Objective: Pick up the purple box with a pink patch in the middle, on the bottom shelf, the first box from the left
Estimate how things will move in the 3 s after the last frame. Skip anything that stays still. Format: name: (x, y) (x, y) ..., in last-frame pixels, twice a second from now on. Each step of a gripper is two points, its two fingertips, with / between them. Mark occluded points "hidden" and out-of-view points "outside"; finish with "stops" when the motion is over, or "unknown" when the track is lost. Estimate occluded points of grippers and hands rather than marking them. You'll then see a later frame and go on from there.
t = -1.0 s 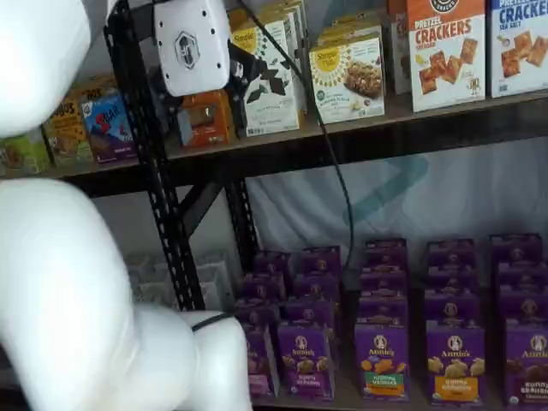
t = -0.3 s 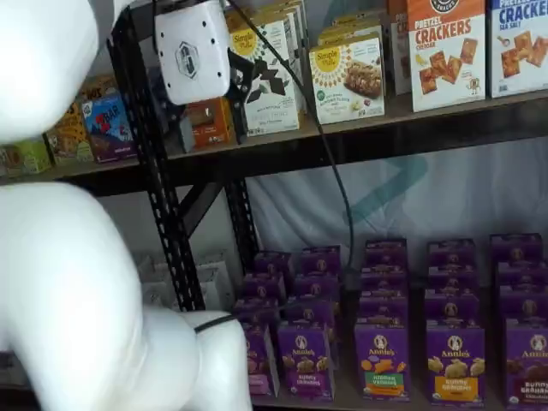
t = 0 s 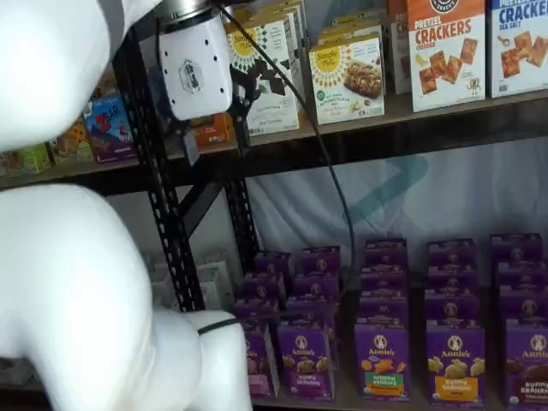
gripper: (194, 156)/(242, 149) (202, 189)/(246, 184) (209, 235)/(251, 233) (224, 281)/(263, 280) (229, 313)/(265, 312) (230, 345)/(265, 344) (231, 361)/(265, 360)

